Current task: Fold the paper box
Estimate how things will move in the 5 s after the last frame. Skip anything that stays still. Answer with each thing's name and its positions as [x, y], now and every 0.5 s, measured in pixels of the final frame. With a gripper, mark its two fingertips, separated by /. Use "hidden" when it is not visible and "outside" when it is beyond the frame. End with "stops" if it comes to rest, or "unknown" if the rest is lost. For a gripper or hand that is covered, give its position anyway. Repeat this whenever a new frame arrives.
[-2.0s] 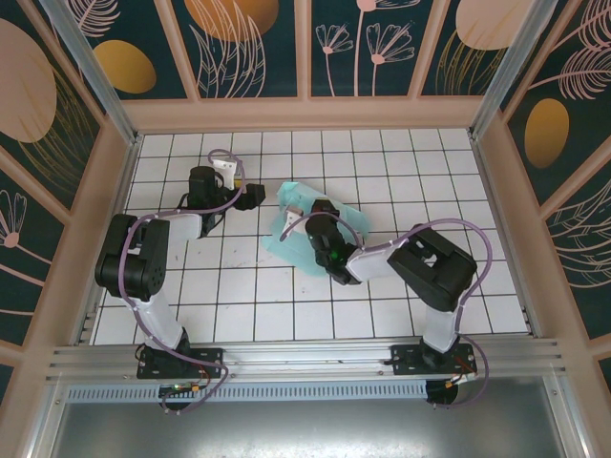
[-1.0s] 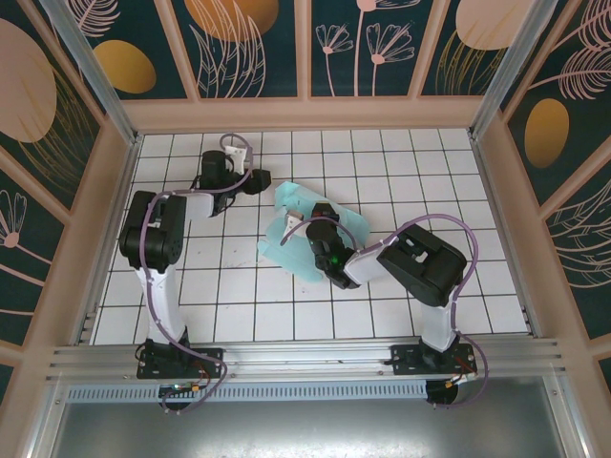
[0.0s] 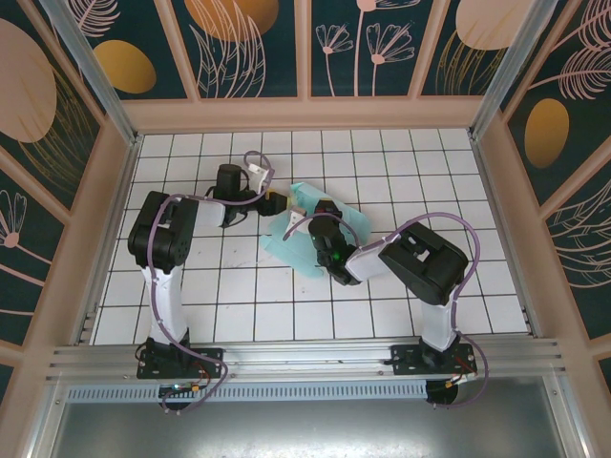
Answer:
light teal paper box: [314, 231] [315, 231] [313, 230] [311, 229] [309, 228] [309, 228] [308, 228] [308, 229] [308, 227] [309, 232] [312, 244]
robot's left gripper: [280, 195]/[289, 200] [284, 197]/[294, 204] [287, 194]/[297, 201] [291, 192]/[299, 197] [290, 205]/[295, 208] [290, 203]/[295, 206] [292, 203]/[293, 204] [293, 205]/[293, 206] [292, 204]/[292, 204] [288, 208]/[289, 208] [296, 218]/[297, 219]
robot's right gripper: [325, 200]/[325, 200] [324, 200]/[325, 200] [324, 199]/[324, 199] [320, 198]/[320, 198] [320, 198]/[320, 198] [319, 198]/[319, 198] [319, 199]/[319, 198] [310, 207]/[316, 193] [299, 201]/[317, 183] [319, 164]/[338, 162] [301, 197]/[313, 198]

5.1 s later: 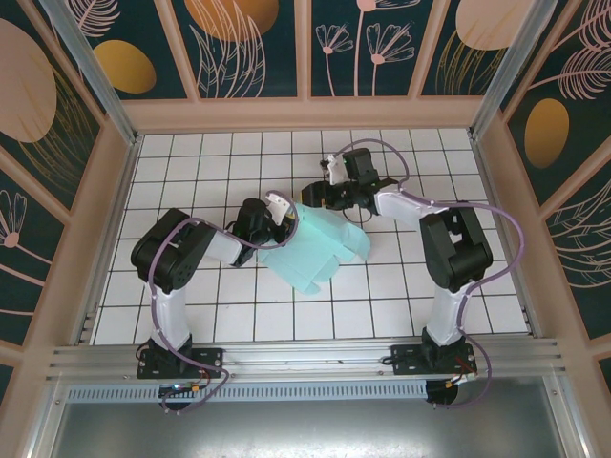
light teal paper box: [312, 245] [309, 246] [308, 247] [308, 245] [307, 245] [307, 243] [303, 244] [301, 243] [309, 240] [311, 238] [309, 218]
robot's left gripper: [296, 218]/[297, 219] [297, 217]/[299, 219] [298, 210]/[304, 214] [302, 211]/[302, 211] [303, 210]/[308, 212] [306, 211]/[308, 212] [298, 211]/[306, 215] [296, 204]/[306, 209] [305, 206]/[306, 206] [308, 207]/[308, 207] [292, 197]/[293, 197]
robot's right gripper: [301, 199]/[313, 201] [302, 205]/[313, 206] [302, 205]/[312, 207] [302, 204]/[313, 205] [304, 204]/[314, 206] [305, 201]/[314, 204] [306, 204]/[314, 206] [306, 205]/[314, 207] [307, 201]/[315, 203] [311, 201]/[322, 204] [360, 177]/[373, 182]

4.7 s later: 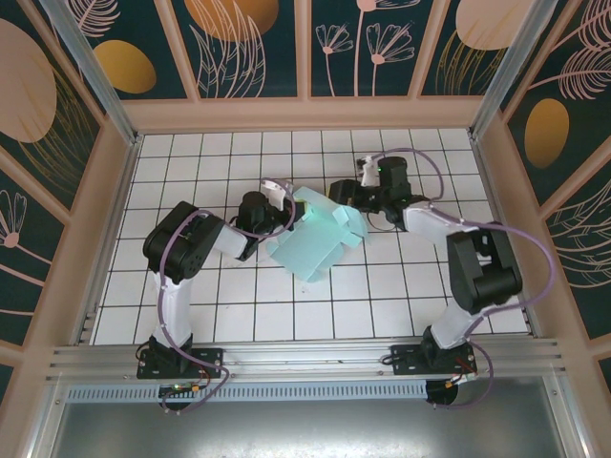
light teal paper box: [315, 233] [305, 209] [302, 202] [301, 198] [300, 198] [298, 200] [296, 201] [300, 200] [302, 204] [300, 206] [298, 207]
robot's left gripper: [304, 202]/[305, 202] [282, 187]/[282, 187] [278, 180]/[279, 180] [278, 180]/[279, 180] [277, 180]/[277, 180] [274, 182]/[274, 182] [272, 182]/[272, 182] [274, 183]/[274, 183] [280, 184]/[281, 184] [280, 185]/[281, 185] [279, 189]/[279, 189]
robot's right gripper: [327, 192]/[340, 196] [378, 183]/[389, 190] [348, 190]/[356, 195] [326, 184]/[330, 187] [321, 185]/[323, 187] [321, 187]/[321, 187] [319, 188]/[319, 188] [332, 185]/[339, 190] [347, 162]/[356, 165] [318, 175]/[327, 174] [309, 183]/[317, 180]

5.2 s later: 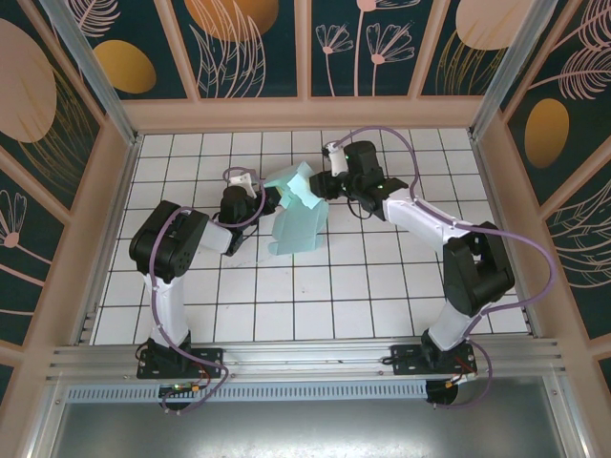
robot's right gripper: [311, 181]/[321, 178] [314, 181]/[323, 178] [307, 185]/[317, 181] [307, 183]/[316, 178] [309, 180]/[315, 176] [315, 178]/[315, 178] [311, 181]/[318, 176] [315, 175]/[316, 174] [315, 173]/[316, 173] [315, 172]/[315, 172] [295, 183]/[318, 167]

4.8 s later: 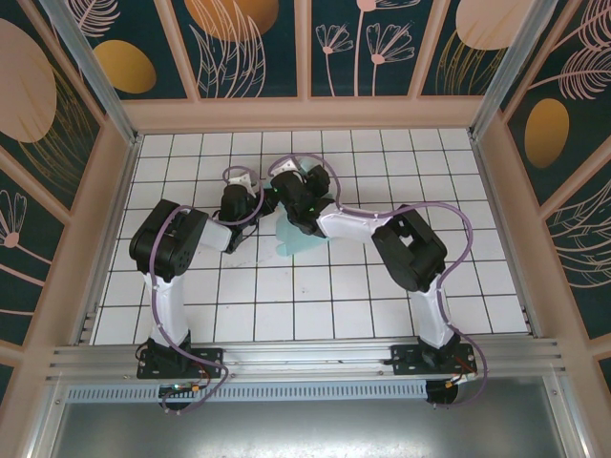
light teal paper box: [301, 205] [292, 210] [284, 214] [270, 231] [268, 232] [271, 227] [271, 226] [287, 216] [307, 202] [304, 201] [302, 201]
robot's left gripper: [277, 193]/[277, 193] [280, 191]/[281, 191] [267, 180]/[268, 180] [252, 204]/[252, 204] [247, 215]/[258, 220] [239, 183]/[269, 191] [183, 197]/[216, 188] [188, 189]/[220, 180] [199, 185]/[228, 177] [205, 192]/[233, 185] [204, 196]/[233, 189]
robot's right gripper: [305, 179]/[319, 170] [289, 176]/[319, 161] [332, 164]/[362, 161] [339, 167]/[367, 166] [345, 173]/[373, 172] [320, 182]/[345, 176] [268, 203]/[289, 191] [305, 203]/[329, 197] [337, 201]/[361, 200] [325, 182]/[337, 179] [333, 212]/[340, 210]

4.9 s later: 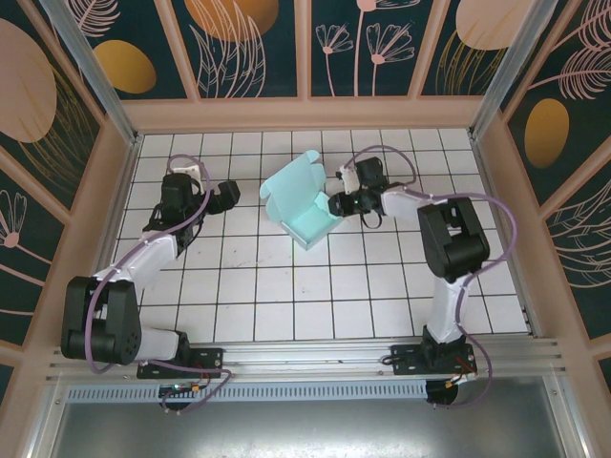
robot's left gripper: [204, 193]/[233, 186] [207, 217]/[234, 206] [237, 232]/[258, 222] [240, 232]/[262, 222] [241, 232]/[262, 222] [240, 232]/[262, 222] [241, 231]/[262, 222] [240, 231]/[263, 222] [239, 221]/[264, 214] [246, 162]/[276, 171] [255, 156]/[276, 171]
robot's right gripper: [331, 206]/[338, 205] [330, 209]/[345, 208] [329, 210]/[335, 209] [330, 211]/[333, 210] [329, 220]/[332, 219] [332, 214]/[334, 213] [328, 214]/[335, 212] [324, 207]/[336, 204] [322, 209]/[338, 205] [329, 200]/[351, 193] [333, 206]/[353, 199]

